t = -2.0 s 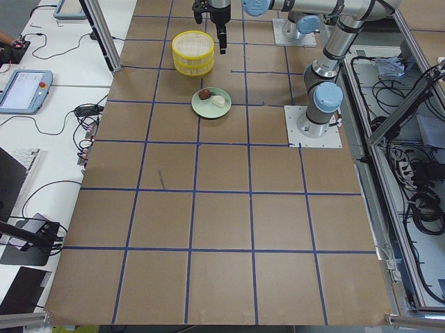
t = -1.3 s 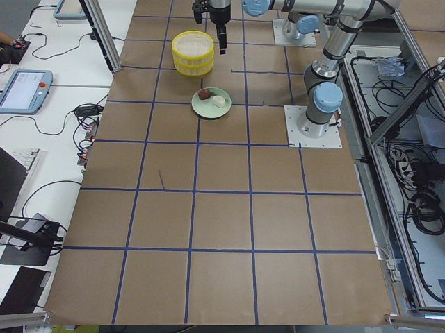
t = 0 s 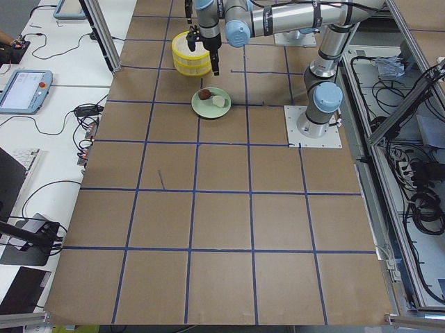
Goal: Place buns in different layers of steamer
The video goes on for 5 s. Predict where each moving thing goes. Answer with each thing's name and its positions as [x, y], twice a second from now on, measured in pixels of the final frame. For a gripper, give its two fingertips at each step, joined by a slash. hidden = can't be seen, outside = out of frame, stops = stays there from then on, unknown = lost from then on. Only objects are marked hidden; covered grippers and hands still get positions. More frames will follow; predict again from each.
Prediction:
white bun: [218, 101] [218, 101] [218, 101] [218, 101] [218, 101] [218, 102] [218, 102] [215, 98] [209, 90] [205, 70] [202, 59]
yellow steamer layer: [193, 48] [193, 48] [194, 47] [195, 47] [195, 35] [195, 25] [195, 16] [195, 11] stops
robot's left gripper: [217, 75]/[216, 61] [222, 90]/[223, 77] [222, 97]/[226, 85] [216, 100]/[223, 88] [212, 103]/[220, 91] [211, 105]/[219, 94] [214, 103]/[217, 98] [214, 100]/[214, 100] [209, 92]/[209, 92] [200, 68]/[201, 68] [201, 49]/[201, 48]
robot's right gripper: [190, 25]/[191, 15] [194, 38]/[194, 29] [196, 39]/[196, 35] [196, 37]/[196, 36] [197, 27]/[197, 26] [194, 8]/[194, 7] [192, 2]/[192, 1] stops

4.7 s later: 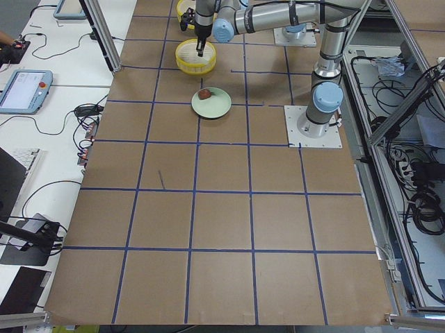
brown bun: [204, 94] [204, 94] [204, 94] [204, 94] [204, 94] [204, 94] [204, 94] [204, 94] [202, 90] [198, 77] [195, 64]
yellow steamer layer: [195, 11] [195, 12] [195, 13] [195, 18] [195, 22] [195, 33] [194, 39] [193, 43] stops
robot's left gripper: [200, 58]/[200, 57] [199, 45]/[199, 45] [194, 48]/[195, 45] [195, 55]/[198, 45] [204, 85]/[206, 74] [211, 97]/[209, 86] [209, 95]/[205, 84] [205, 97]/[202, 87] [203, 93]/[202, 90] [198, 85]/[197, 82] [195, 66]/[194, 63]
robot's right gripper: [193, 1]/[193, 1] [194, 1]/[193, 1] [194, 2]/[194, 1] [193, 0]/outside [196, 10]/[196, 9] [199, 22]/[199, 21] [196, 29]/[197, 28] [197, 33]/[198, 32] stops

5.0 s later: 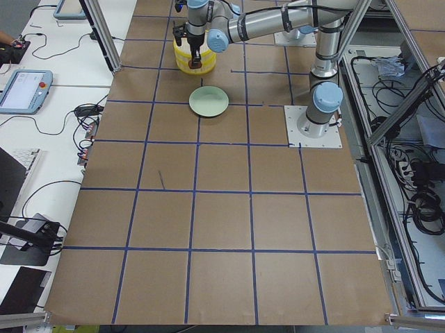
brown bun: [195, 65] [202, 54] [207, 46] [210, 45] [208, 39] [199, 35] [191, 41] [193, 41] [200, 39] stops
robot's left gripper: [195, 66]/[194, 64] [198, 56]/[197, 53] [207, 47]/[207, 45] [210, 45]/[210, 43] [209, 42]/[208, 40] [200, 33]/[200, 29] [188, 28]/[189, 24] [188, 31]/[189, 13] [187, 30]/[192, 13] [198, 38]/[202, 21] [218, 47]/[220, 31]
robot's right gripper: [199, 35]/[199, 34] [199, 35]/[199, 34] [198, 35]/[199, 34] [198, 35]/[199, 34] [199, 35]/[199, 33] [195, 29]/[197, 20] outside outside outside stops

